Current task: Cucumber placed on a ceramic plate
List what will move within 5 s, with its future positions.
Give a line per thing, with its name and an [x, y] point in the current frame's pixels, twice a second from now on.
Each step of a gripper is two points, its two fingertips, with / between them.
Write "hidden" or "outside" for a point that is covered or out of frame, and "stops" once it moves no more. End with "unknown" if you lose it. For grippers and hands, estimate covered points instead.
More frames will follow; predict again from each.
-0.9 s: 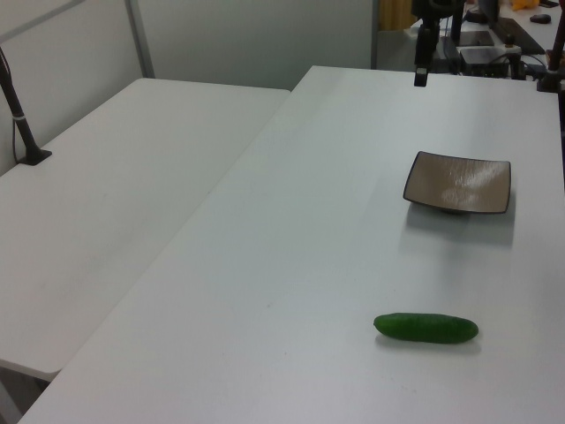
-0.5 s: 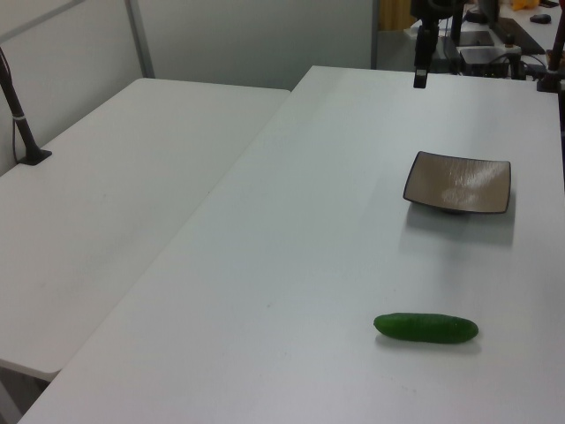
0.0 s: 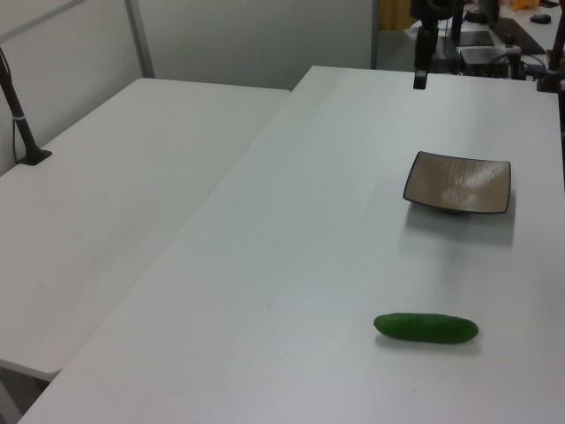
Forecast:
green cucumber: [426, 328] [426, 328] [426, 328] [426, 328] [426, 328] [426, 328] [426, 328] [426, 328] [418, 307] [426, 207] [460, 140]
gripper: [425, 75]/[421, 91] [422, 84]/[420, 100] [419, 111]/[421, 130] [425, 164]/[432, 189] [415, 245]/[416, 278] [428, 295]/[433, 332] [427, 313]/[432, 351] [430, 330]/[433, 348] [423, 312]/[425, 328] [428, 211]/[427, 225] [464, 147]/[463, 158]

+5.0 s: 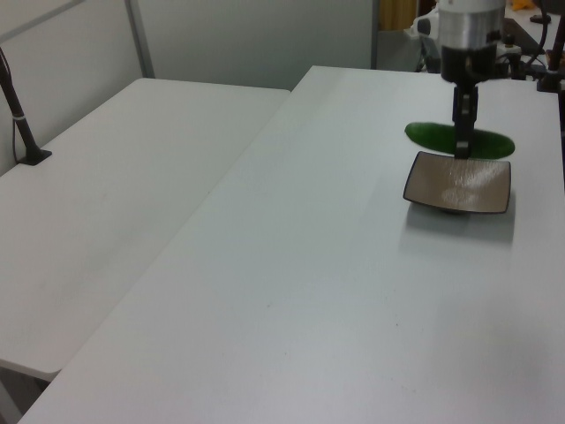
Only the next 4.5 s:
green cucumber: [460, 141] [457, 115] [465, 118] [451, 159] [445, 182] stops
gripper: [463, 150]/[462, 161] [459, 121]/[457, 129] [470, 124]/[469, 133] [459, 164]/[458, 174] [447, 186]/[446, 195] [446, 167]/[443, 188] [445, 111]/[440, 132] [454, 52]/[446, 69] [448, 48]/[442, 64] [421, 50]/[417, 64]

